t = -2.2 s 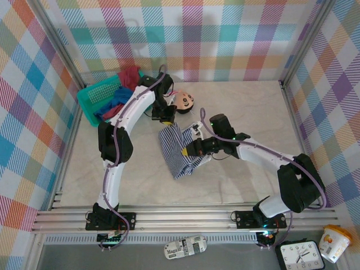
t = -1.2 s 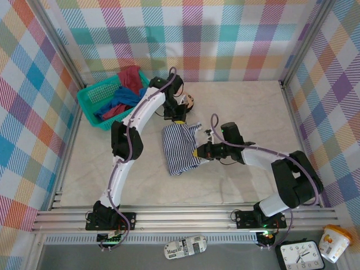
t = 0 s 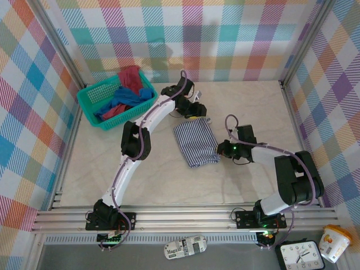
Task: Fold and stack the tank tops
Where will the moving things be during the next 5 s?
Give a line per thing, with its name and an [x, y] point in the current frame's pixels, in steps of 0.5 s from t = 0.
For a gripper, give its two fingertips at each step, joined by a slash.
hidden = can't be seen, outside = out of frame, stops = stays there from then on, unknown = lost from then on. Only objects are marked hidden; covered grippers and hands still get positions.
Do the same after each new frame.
striped tank top: [196, 142] [205, 138] [209, 135] [209, 135] [206, 136] [207, 136] [206, 136] [208, 134] [230, 125] [251, 115] [254, 111]
robot's left gripper: [198, 117]/[205, 116] [187, 117]/[196, 118] [182, 125]/[191, 127] [180, 127]/[189, 129] [180, 136]/[186, 138] [179, 134]/[188, 135] [186, 128]/[195, 129] [181, 126]/[190, 127] [160, 103]/[171, 104] [134, 98]/[146, 97] [117, 98]/[129, 96]
robot's right gripper: [217, 150]/[218, 150] [227, 139]/[228, 139] [232, 132]/[237, 133] [218, 141]/[224, 143] [220, 142]/[227, 143] [226, 144]/[237, 148] [218, 138]/[228, 141] [223, 137]/[226, 137] [245, 127]/[247, 126] [264, 113]/[268, 112] [267, 105]/[277, 102]

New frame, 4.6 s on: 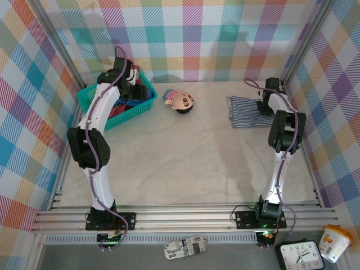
blue tank top: [124, 100] [124, 100] [124, 100] [124, 99] [124, 94] [122, 83] [136, 92] [172, 129] [208, 165] stops
robot's left gripper: [131, 97]/[143, 96] [114, 98]/[126, 96] [117, 99]/[128, 97] [125, 99]/[125, 99] [116, 76]/[117, 76] [104, 44]/[104, 43] [133, 52]/[133, 52] [201, 128]/[201, 128] [211, 138]/[222, 138] [186, 134]/[200, 137] [178, 161]/[186, 161]
robot's right gripper: [266, 111]/[269, 110] [267, 104]/[278, 101] [249, 94]/[267, 95] [222, 115]/[237, 115] [206, 118]/[218, 120] [200, 114]/[212, 115] [202, 115]/[214, 113] [221, 129]/[236, 128] [225, 145]/[240, 147] [219, 144]/[232, 145] [198, 146]/[208, 144]

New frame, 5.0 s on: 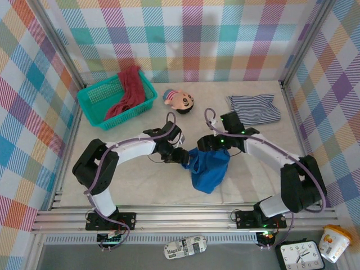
blue tank top: [208, 164] [208, 165] [196, 157] [176, 145] [155, 133] [169, 150] [184, 165] [184, 165] [184, 164] [188, 160] [195, 156]
robot's left gripper: [177, 161]/[186, 161] [184, 160]/[185, 160] [171, 140]/[171, 140] [139, 109]/[139, 109] [103, 94]/[103, 94] [158, 112]/[158, 112] [187, 131]/[187, 131] [190, 131]/[191, 131] [185, 132]/[186, 132] [181, 113]/[183, 113] [169, 123]/[179, 125]
robot's right gripper: [199, 145]/[208, 144] [199, 147]/[204, 146] [206, 131]/[206, 131] [209, 105]/[209, 105] [186, 111]/[186, 111] [207, 124]/[208, 124] [224, 146]/[230, 148] [199, 152]/[209, 151] [196, 145]/[197, 145] [217, 126]/[217, 126] [221, 123]/[229, 125]

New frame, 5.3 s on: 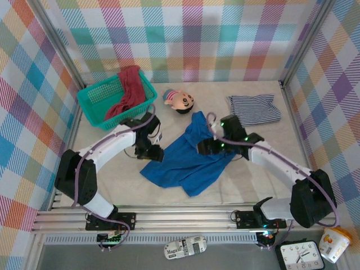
robot's left gripper: [149, 159]/[159, 160] [146, 174]/[155, 175] [146, 174]/[151, 174] [148, 171]/[150, 171] [151, 168]/[153, 168] [151, 167]/[152, 167] [145, 163]/[146, 163] [145, 167]/[146, 167] [145, 168]/[146, 167] [145, 167]/[147, 167] [144, 165]/[146, 164]
robot's right gripper: [199, 148]/[208, 145] [188, 177]/[197, 170] [189, 179]/[197, 171] [185, 181]/[192, 173] [180, 189]/[185, 180] [188, 181]/[189, 179] [202, 173]/[203, 172] [209, 164]/[210, 162] [194, 161]/[201, 157] [196, 175]/[203, 170] [201, 168]/[201, 168]

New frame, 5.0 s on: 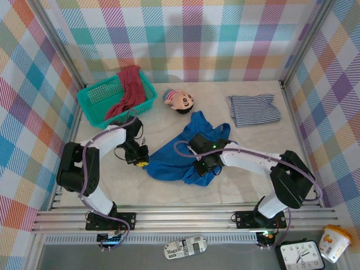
blue tank top: [193, 154] [193, 154] [192, 154] [192, 154] [192, 154] [192, 153] [191, 149] [189, 142] [190, 143] [193, 110] [196, 87]
robot's left gripper: [144, 164]/[146, 164] [141, 162]/[145, 161] [139, 168]/[144, 166] [142, 169]/[147, 168] [139, 170]/[145, 170] [142, 168]/[143, 168] [143, 159]/[143, 159] [127, 131]/[127, 131] [136, 135]/[136, 135] [125, 81]/[125, 81] [129, 45]/[130, 45]
robot's right gripper: [201, 168]/[201, 168] [210, 166]/[210, 166] [213, 166]/[214, 166] [214, 167]/[214, 167] [214, 167]/[214, 167] [214, 167]/[214, 166] [215, 163]/[215, 163] [231, 141]/[231, 141] [229, 135]/[229, 135] [253, 88]/[253, 88] [264, 51]/[264, 51]

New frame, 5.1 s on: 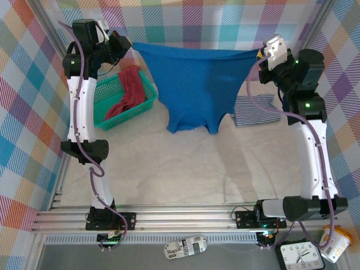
blue tank top: [196, 84] [191, 95] [197, 98] [202, 106] [184, 134] [171, 146] [165, 150] stops
robot's left gripper: [129, 44]/[129, 44] [119, 47]/[119, 47] [135, 44]/[135, 44] [132, 67]/[132, 67] [124, 129]/[124, 129] [112, 127]/[112, 127] [108, 129]/[111, 128] [112, 129]/[123, 127] [134, 164]/[144, 161] [131, 163]/[141, 161] [132, 155]/[143, 154]
robot's right gripper: [262, 52]/[262, 52] [267, 70]/[267, 69] [260, 64]/[260, 64] [251, 103]/[251, 103] [189, 176]/[189, 176] [152, 189]/[152, 189] [137, 201]/[135, 195] [167, 174]/[169, 163] [190, 169]/[194, 166] [197, 178]/[201, 176] [202, 175]/[209, 172]

